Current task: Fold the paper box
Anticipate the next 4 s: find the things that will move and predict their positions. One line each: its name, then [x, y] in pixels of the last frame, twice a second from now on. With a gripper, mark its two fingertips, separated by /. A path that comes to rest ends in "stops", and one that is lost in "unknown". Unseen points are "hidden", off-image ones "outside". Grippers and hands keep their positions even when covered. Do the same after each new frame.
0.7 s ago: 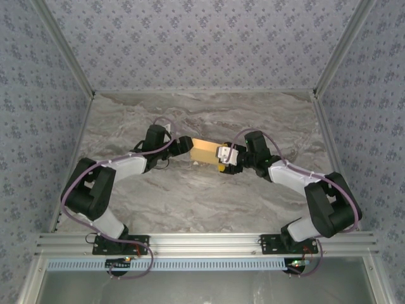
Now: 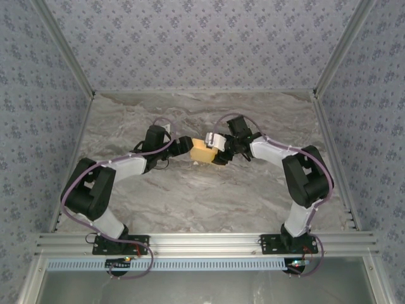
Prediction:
tan cardboard box: [206, 151] [203, 157] [200, 163] [197, 168] stops
robot's left gripper: [178, 148]/[191, 143] [163, 142]/[179, 134] [132, 139]/[154, 133] [121, 143]/[146, 143] [116, 149]/[139, 151] [121, 147]/[143, 148] [118, 145]/[139, 145] stops
robot's right gripper: [212, 158]/[215, 144] [212, 168]/[211, 153] [215, 174]/[215, 151] [226, 154]/[239, 130] [267, 146]/[292, 142] [279, 153]/[303, 157] [275, 145]/[298, 149] [275, 145]/[297, 148] [272, 145]/[294, 147]

